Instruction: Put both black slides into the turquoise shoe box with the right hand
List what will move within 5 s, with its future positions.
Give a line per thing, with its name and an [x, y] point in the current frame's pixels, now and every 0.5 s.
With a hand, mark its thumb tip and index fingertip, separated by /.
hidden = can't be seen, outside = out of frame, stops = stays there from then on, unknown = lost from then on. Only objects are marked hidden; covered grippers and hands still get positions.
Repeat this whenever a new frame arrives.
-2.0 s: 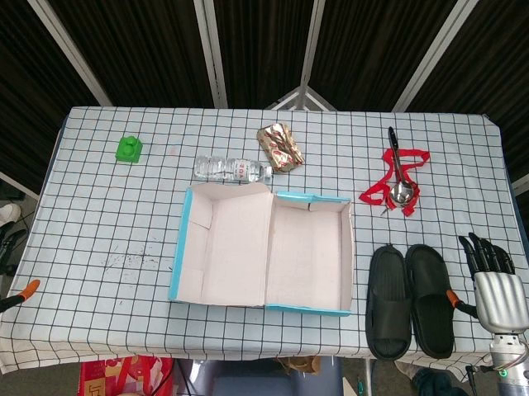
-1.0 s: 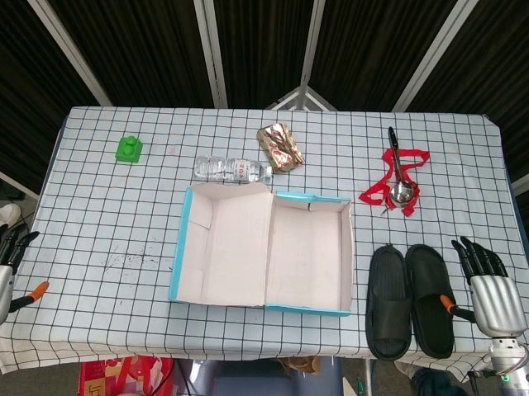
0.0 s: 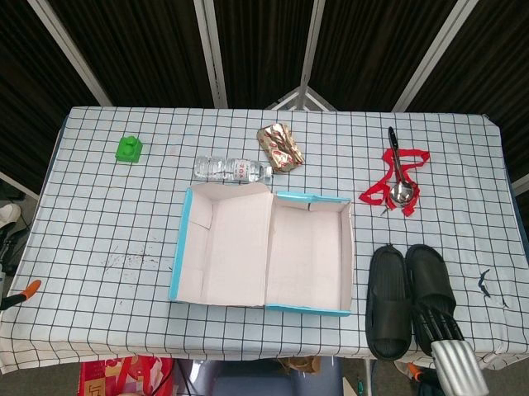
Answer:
black slide: [388, 303] [388, 303] [388, 303] [388, 303] [388, 303] [388, 303] [388, 303] [386, 303] [387, 296] [387, 269] [352, 246]
left robot hand: [40, 281]/[28, 231] [40, 282]/[29, 232] [43, 283]/[32, 233] [45, 284]/[35, 233] [48, 285]/[39, 235] [48, 285]/[40, 235] [49, 285]/[41, 235] [50, 285]/[43, 235] [49, 284]/[41, 234] [49, 279]/[39, 230] [45, 276]/[32, 227]
right robot hand: [409, 365]/[413, 308] [394, 356]/[397, 302] [387, 348]/[387, 298] [387, 342]/[384, 293] [393, 348]/[380, 293] [389, 342]/[375, 289] [390, 340]/[377, 291] [391, 340]/[382, 295] [395, 333]/[390, 286] [394, 306]/[395, 256] [360, 279]/[361, 231]

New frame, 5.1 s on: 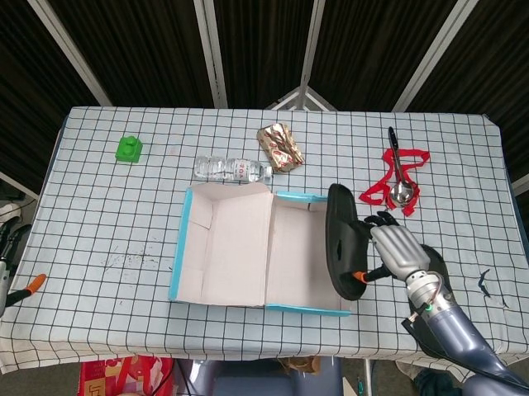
black slide: [345, 242] [324, 234] [313, 246] [303, 261] [294, 246] [296, 246] [294, 251] [291, 251] [291, 251] [293, 252] [292, 256]
right robot hand: [353, 274]/[354, 226] [330, 264]/[331, 216] [317, 268]/[326, 225] [305, 281]/[315, 240] [297, 268]/[308, 227] [298, 269]/[308, 230] [296, 275]/[306, 236] [293, 276]/[301, 238] [292, 279]/[300, 241] [294, 283]/[301, 245] [296, 288]/[299, 250]

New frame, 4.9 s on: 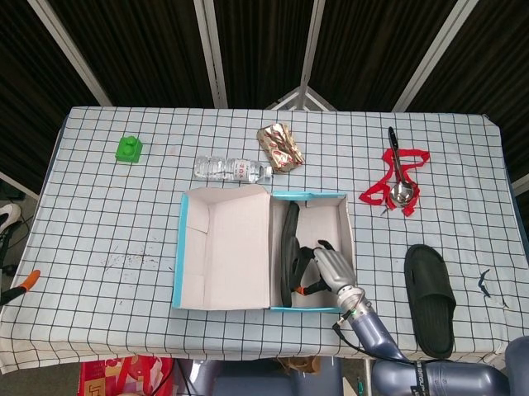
black slide: [292, 257] [293, 252] [296, 244] [299, 243] [298, 242] [295, 239] [296, 238] [298, 237] stops
turquoise shoe box: [264, 250] [265, 248] [268, 241] [271, 239] [270, 241] [267, 247] [268, 247] [270, 248] stops
right robot hand: [296, 289]/[299, 251] [297, 284]/[301, 248] [300, 274]/[303, 239] [304, 274]/[307, 238] [305, 274]/[306, 233] [307, 273]/[303, 223] [309, 271]/[306, 219] [314, 269]/[310, 217] [318, 266]/[316, 214] [321, 262]/[320, 211] [336, 258]/[342, 210]

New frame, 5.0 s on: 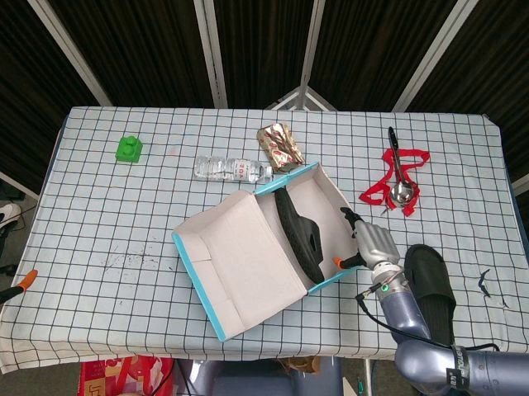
black slide: [299, 235] [299, 235] [299, 235] [299, 235] [299, 234] [298, 233] [296, 220] stops
turquoise shoe box: [272, 249] [272, 249] [272, 249] [272, 249] [271, 247] [269, 243] [266, 228] stops
right robot hand: [334, 259]/[341, 209] [367, 268]/[370, 239] [382, 310]/[383, 289] [356, 340]/[355, 321] [324, 337]/[322, 320] [299, 325]/[298, 311] [289, 309]/[283, 294] [312, 304]/[303, 277] [388, 284]/[381, 242] [433, 285]/[427, 236] [439, 297]/[429, 250]

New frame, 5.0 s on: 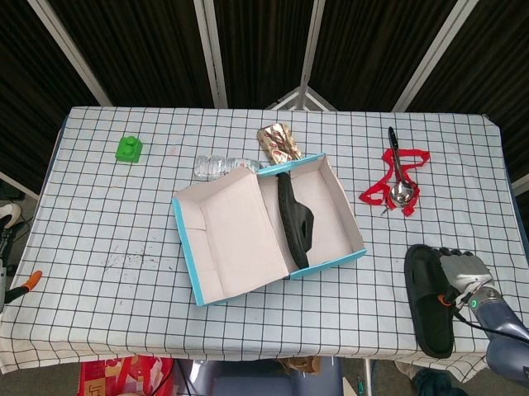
black slide: [431, 300] [431, 300] [431, 298] [431, 299] [431, 301] [432, 300] [430, 302] [422, 296] [384, 244] [339, 215] [324, 192]
right robot hand: [439, 297]/[429, 250] [433, 297]/[430, 251] [438, 295]/[434, 253] [439, 297]/[435, 258] [435, 298]/[432, 261] [431, 293]/[429, 258] [431, 290]/[429, 255] [425, 284]/[423, 248] [395, 243]/[396, 200] [354, 219]/[357, 175] [340, 201]/[344, 156]

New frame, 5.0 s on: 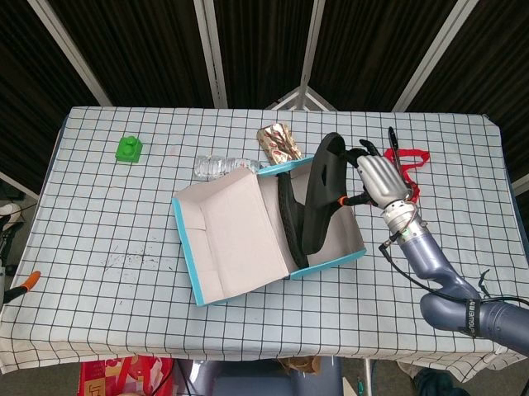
black slide: [295, 221] [295, 221] [299, 238] [295, 250] [302, 251] [311, 254] [313, 258] [311, 260] [314, 263] [319, 265] [320, 268]
black slide: [324, 192] [323, 206] [315, 230] [318, 244] [330, 245] [340, 250] [339, 254] [338, 256] [343, 259] [346, 261] [346, 263]
turquoise shoe box: [265, 228] [265, 228] [270, 241] [266, 255] [273, 255] [283, 258] [285, 261] [284, 262] [288, 261] [291, 263] [292, 267]
right robot hand: [340, 201]/[344, 156] [338, 212]/[336, 169] [332, 232]/[326, 191] [333, 244]/[329, 206] [342, 246]/[336, 211] [348, 248]/[341, 213] [346, 253]/[340, 217] [348, 258]/[341, 220] [355, 262]/[346, 225] [359, 265]/[350, 228] [359, 268]/[351, 230]

